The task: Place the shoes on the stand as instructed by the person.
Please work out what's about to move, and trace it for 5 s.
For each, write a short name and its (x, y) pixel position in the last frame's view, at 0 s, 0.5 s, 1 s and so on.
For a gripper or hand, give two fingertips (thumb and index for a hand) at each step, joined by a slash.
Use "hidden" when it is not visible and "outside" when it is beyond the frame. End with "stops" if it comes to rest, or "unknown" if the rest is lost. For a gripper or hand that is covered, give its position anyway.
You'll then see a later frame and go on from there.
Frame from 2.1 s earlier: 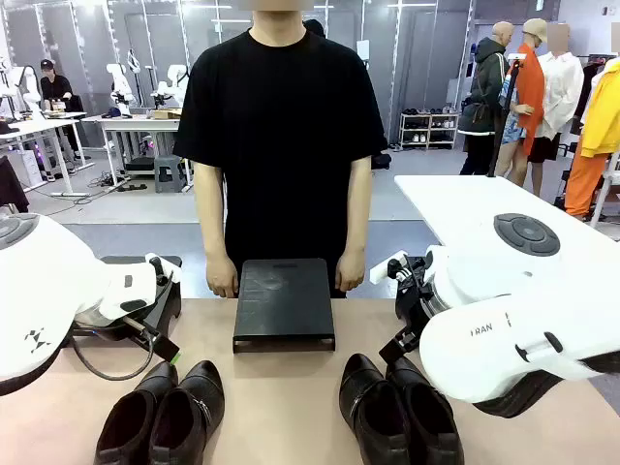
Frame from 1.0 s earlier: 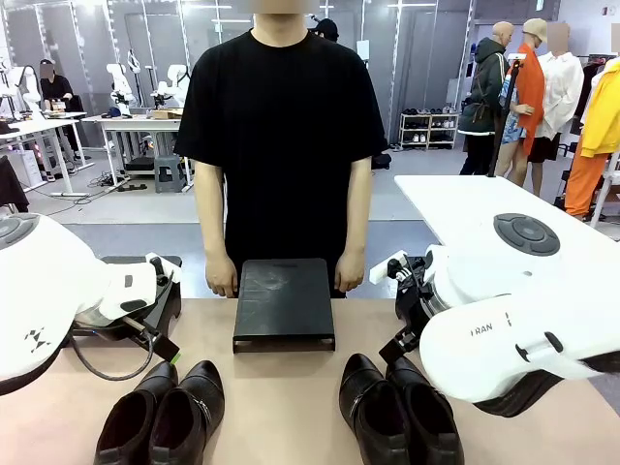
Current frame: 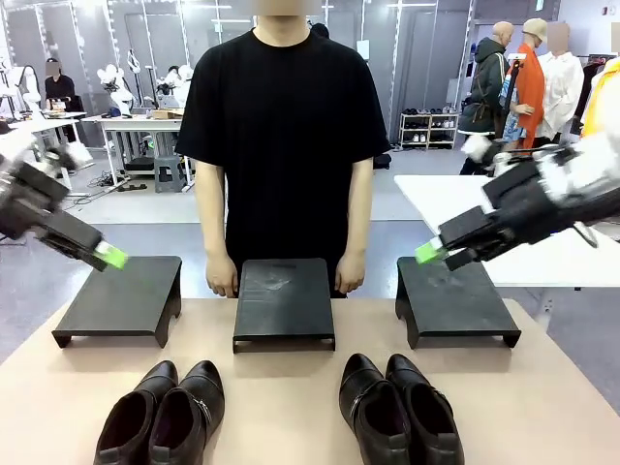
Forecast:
hand on the left: (236, 291)/(231, 296) (237, 290)/(232, 296) (242, 288)/(236, 294) (253, 282)/(246, 289) (259, 280)/(252, 287) (249, 290)/(242, 297) (240, 299)/(233, 306) (227, 299)/(218, 308) (232, 295)/(225, 306) (238, 294)/(232, 303) (265, 282)/(258, 290)
hand on the right: (337, 287)/(343, 292) (338, 287)/(344, 293) (343, 288)/(349, 293) (356, 288)/(362, 293) (364, 287)/(369, 291) (364, 265)/(371, 269) (401, 201)/(416, 208) (384, 227)/(406, 239) (386, 226)/(409, 238) (390, 228)/(414, 240) (393, 224)/(416, 237)
robot's left gripper: (118, 262)/(106, 265) outside outside outside stops
robot's right gripper: (450, 267)/(424, 255) (587, 288)/(580, 252) outside outside outside outside outside outside outside outside/(611, 265) (527, 351)/(481, 324)

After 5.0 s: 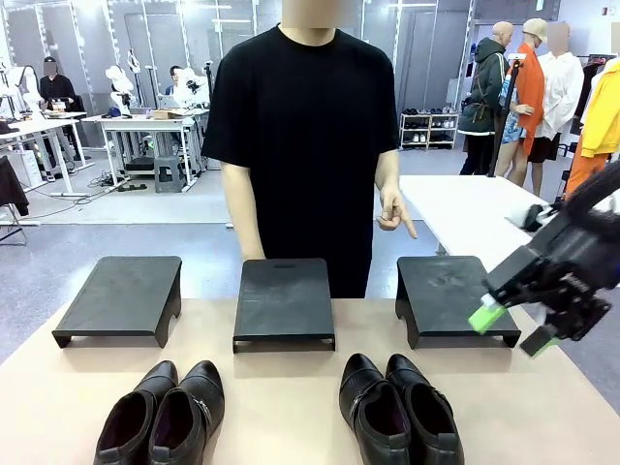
pair of black dress shoes: (401, 414) (401, 414) (401, 414) (401, 414) (401, 414) (401, 414) (401, 414) (410, 400) (452, 345) (493, 302) (498, 295)
hand on the left: (265, 282)/(258, 290) (272, 277)/(263, 285) (268, 278)/(259, 286) (248, 285)/(241, 292) (240, 291)/(233, 297) stops
hand on the right: (393, 224)/(416, 237) (390, 215)/(418, 237) (390, 217)/(414, 238) (384, 218)/(409, 240) (379, 218)/(405, 239) (376, 216)/(403, 237) (373, 215)/(400, 235) (373, 212)/(400, 233) (370, 207)/(400, 229) (368, 202)/(397, 222) (367, 198)/(397, 218)
robot's right gripper: (527, 351)/(481, 324) (467, 369)/(413, 353) (443, 398)/(388, 391) (436, 411)/(382, 406) (430, 418)/(379, 414) (410, 433)/(398, 432) (406, 435)/(399, 435) (407, 425)/(403, 424) (453, 360)/(448, 360) (504, 307)/(500, 307) (505, 304)/(500, 304)

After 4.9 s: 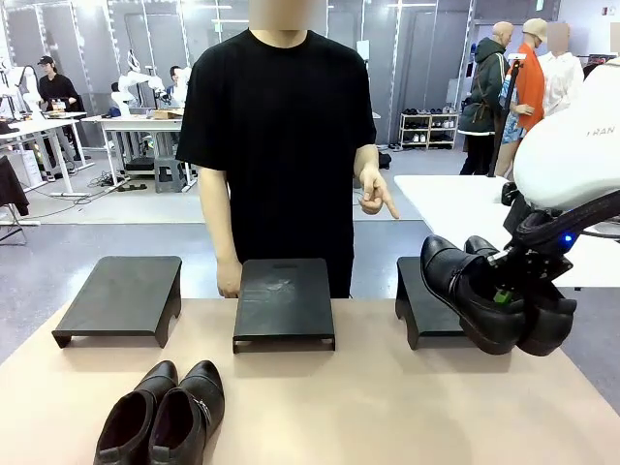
pair of black dress shoes: (498, 294) (498, 299) (487, 292) (476, 284) (466, 280) (461, 281) (461, 279) (461, 281) stops
hand on the right: (367, 199)/(397, 218) (366, 198)/(397, 217) (366, 198)/(397, 217) (366, 198)/(397, 217) (367, 198)/(398, 217) (368, 199)/(398, 218) (369, 199)/(399, 219) (370, 200)/(400, 219) (371, 200)/(401, 219) (368, 215)/(394, 232) (371, 241)/(389, 254)
robot's right gripper: (505, 303)/(501, 303) (505, 307)/(500, 307) (496, 302)/(491, 302) (483, 290)/(479, 290) (472, 288)/(468, 288) (468, 290)/(464, 290) (467, 291)/(464, 292) (477, 289)/(456, 289) (481, 283)/(452, 284) (488, 281)/(449, 282) (487, 282)/(448, 282)

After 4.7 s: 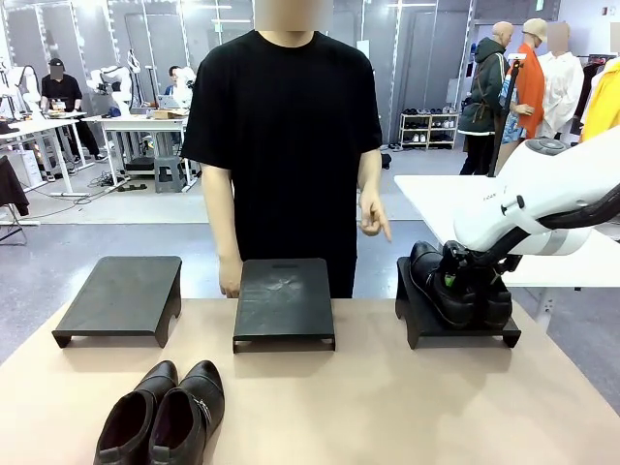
hand on the left: (243, 291)/(236, 297) (248, 287)/(240, 294) (252, 284)/(243, 291) (267, 277)/(258, 284) (268, 275)/(260, 283) (261, 274)/(252, 281) (213, 205)/(202, 200) (184, 197)/(167, 197) (178, 236)/(154, 248) (172, 239)/(149, 251) (177, 236)/(155, 249)
hand on the right: (366, 225)/(389, 241) (374, 252)/(389, 263) (382, 280)/(388, 285) (374, 283)/(380, 288) (374, 284)/(380, 288) (368, 286)/(374, 290) (352, 291)/(359, 296) (337, 291)/(344, 296) (330, 287)/(337, 292) (330, 286)/(337, 291) (336, 290)/(343, 295)
robot's left gripper: outside outside outside outside outside outside outside outside outside outside (21, 285)/(1, 312)
robot's right gripper: (487, 282)/(449, 282) (487, 282)/(448, 282) (489, 279)/(450, 278) (530, 284)/(492, 267) outside outside stops

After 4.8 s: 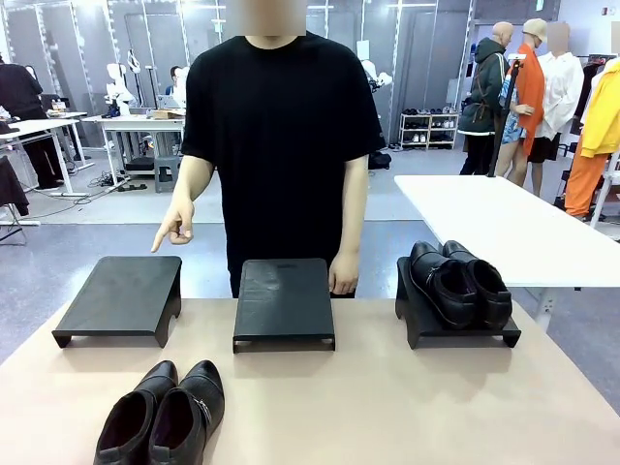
hand on the left: (175, 238)/(153, 252) (181, 233)/(158, 245) (186, 228)/(164, 238) stops
hand on the right: (330, 289)/(337, 294) (345, 292)/(352, 297) (359, 295)/(367, 300) stops
robot's left gripper: outside (69, 322)/(39, 340) (104, 360)/(64, 368) (101, 362)/(60, 371) (116, 380)/(74, 386) (147, 416)/(95, 423) (170, 415)/(118, 422) (179, 418)/(126, 426) (181, 425)/(132, 430) (174, 440)/(140, 441) (164, 439)/(157, 439)

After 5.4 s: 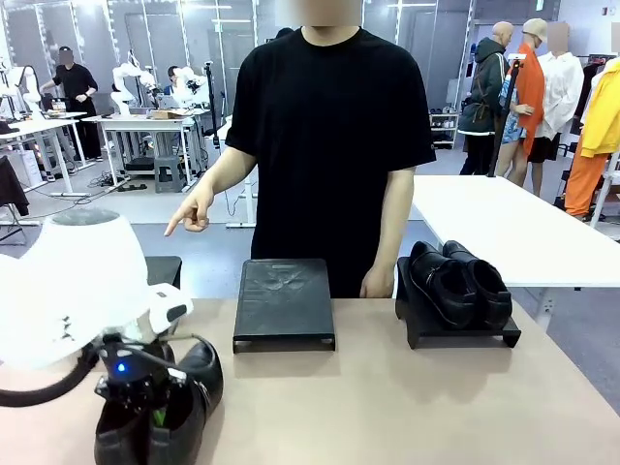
pair of black dress shoes: (159, 406) (114, 349) (77, 306) (76, 306) (86, 293) (97, 278) (109, 276) (113, 282) (116, 284) stops
hand on the left: (187, 226)/(165, 235) (188, 225)/(166, 233) (189, 224)/(167, 232) (190, 221)/(167, 230) (191, 220)/(168, 228) (192, 218)/(170, 226) (192, 216)/(170, 223) (190, 214)/(166, 221) (188, 213)/(164, 221) (192, 217)/(173, 225) (201, 222)/(188, 231)
robot's left gripper: (161, 424)/(156, 424) (115, 356)/(110, 357) (75, 311)/(70, 311) (72, 311)/(68, 311) (77, 309)/(73, 308) (93, 281)/(89, 280) (107, 278)/(103, 278) (109, 286)/(105, 286) (113, 287)/(108, 286) (124, 284)/(98, 283) (123, 280)/(91, 279)

